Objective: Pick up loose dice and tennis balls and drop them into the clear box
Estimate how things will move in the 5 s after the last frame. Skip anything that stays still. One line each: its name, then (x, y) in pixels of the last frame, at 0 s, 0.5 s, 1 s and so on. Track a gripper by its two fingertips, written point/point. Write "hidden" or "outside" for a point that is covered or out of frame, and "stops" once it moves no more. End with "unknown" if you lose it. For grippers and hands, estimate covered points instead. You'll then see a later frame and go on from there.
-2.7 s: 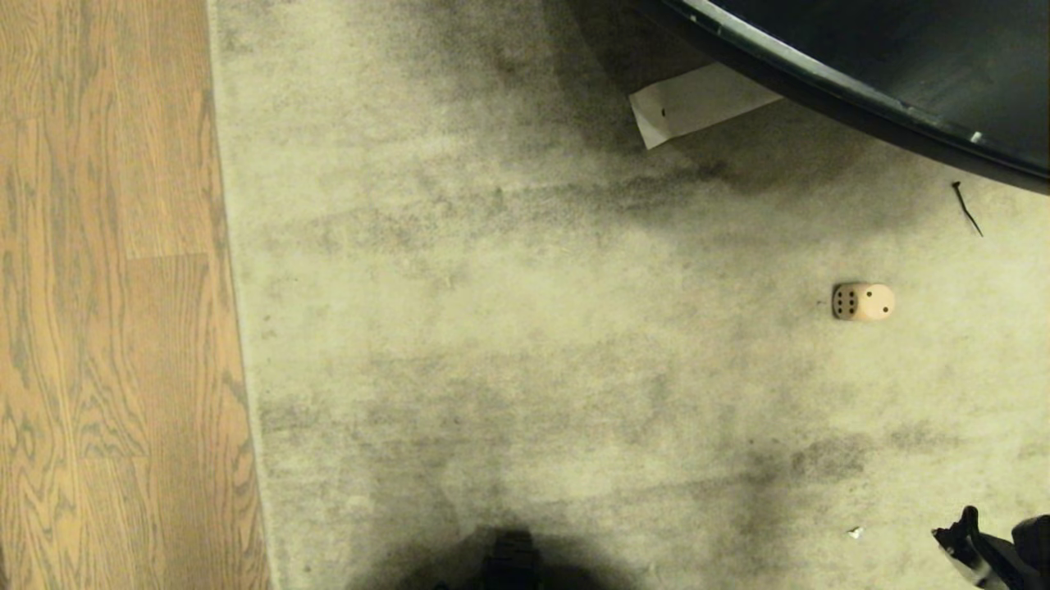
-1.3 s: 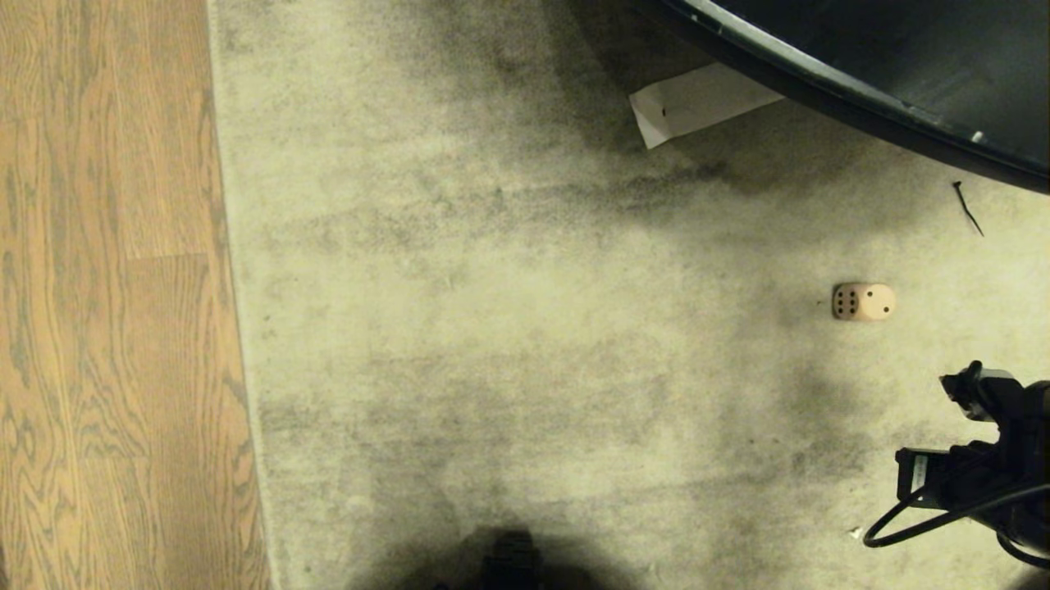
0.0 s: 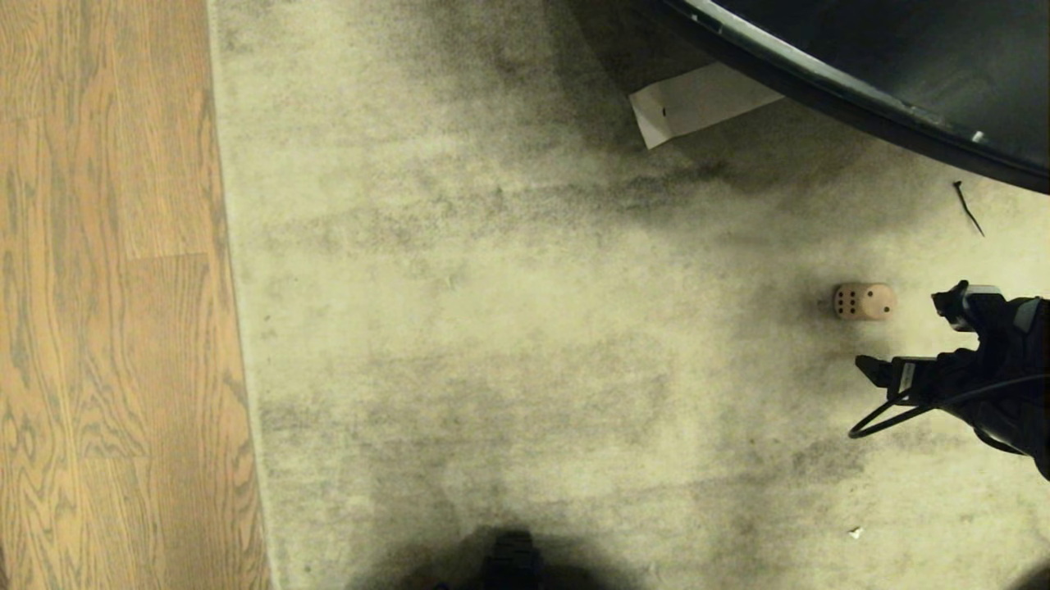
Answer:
beige die with black pips: (863, 302) (863, 302) (863, 302) (864, 302) (866, 302) (867, 304) (872, 341) (881, 399) (893, 460) (905, 522) (961, 533)
robot's right gripper: (866, 350)/(945, 356) (856, 321)/(936, 328) (842, 299)/(918, 311) (835, 290)/(910, 300) (841, 302)/(899, 311) (851, 301)/(885, 305) (853, 339)/(888, 346) (873, 400)/(911, 409) (882, 463)/(923, 472) (902, 536)/(948, 548) (957, 548)/(1013, 566)

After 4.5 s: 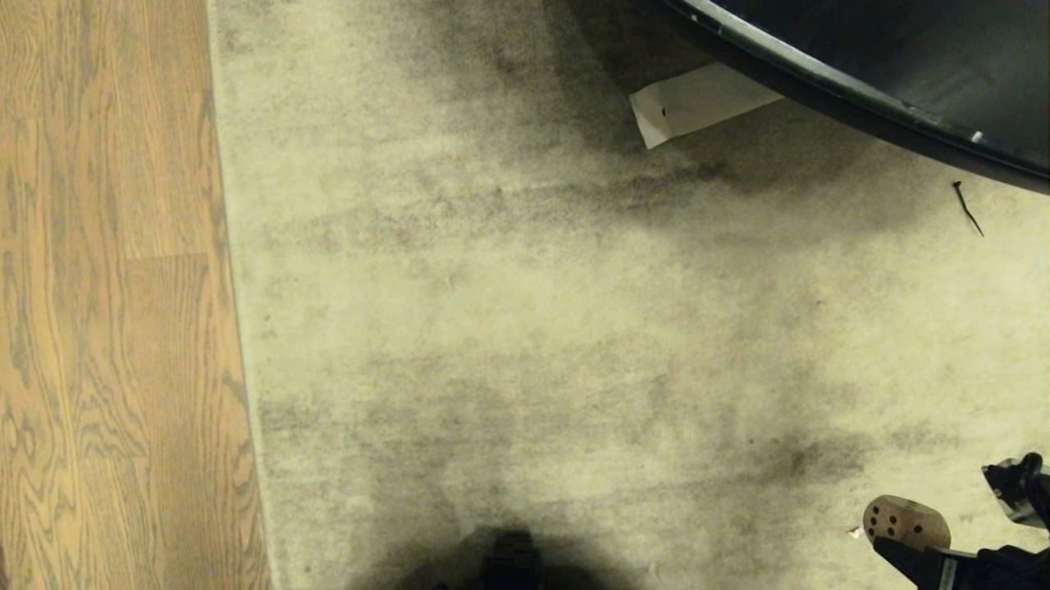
beige die with black pips: (906, 526) (966, 533) (1027, 535) hidden hidden hidden hidden hidden hidden hidden hidden
robot's right gripper: (904, 537)/(950, 549) (962, 547)/(1019, 566) (1046, 550)/outside outside outside outside outside outside stops

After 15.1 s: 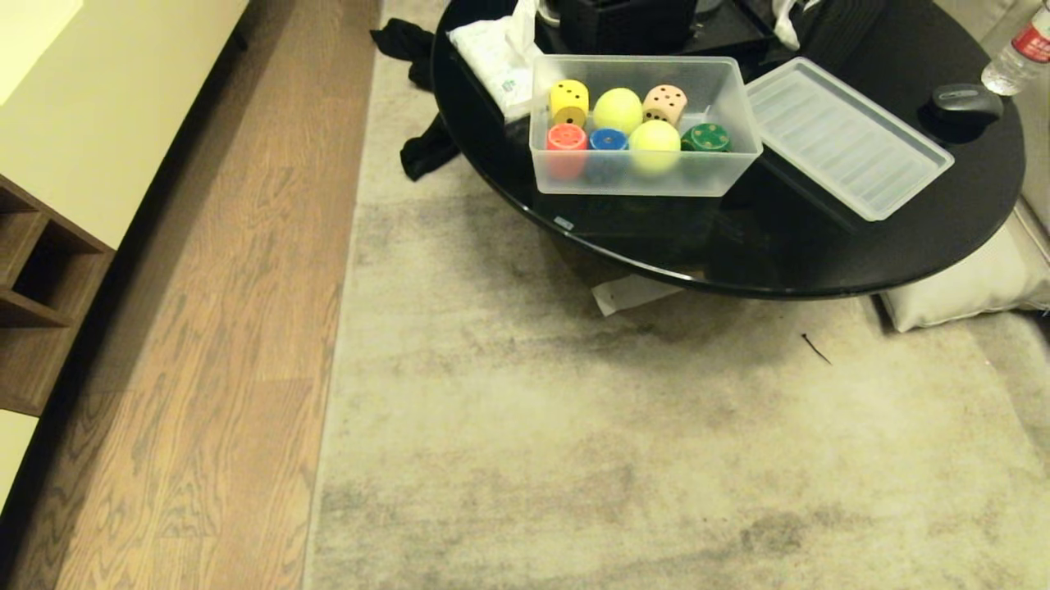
beige die with black pips: (663, 108) (645, 157) (632, 200) (624, 233) (616, 267) (610, 297) (607, 315) (604, 333) stops
robot's right gripper: outside outside outside outside outside (965, 497)/(966, 497) outside outside outside outside outside

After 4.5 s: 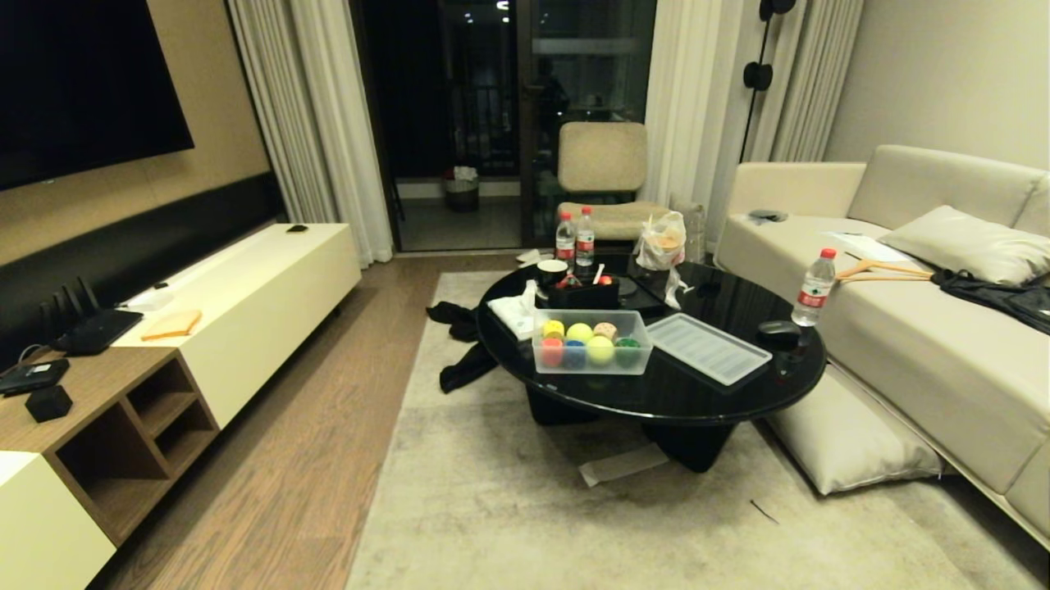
beige die with black pips: (604, 333) (604, 333) (604, 333) (604, 333) (605, 334) (608, 345) (614, 369) (619, 398) (626, 428) (630, 444) (630, 444)

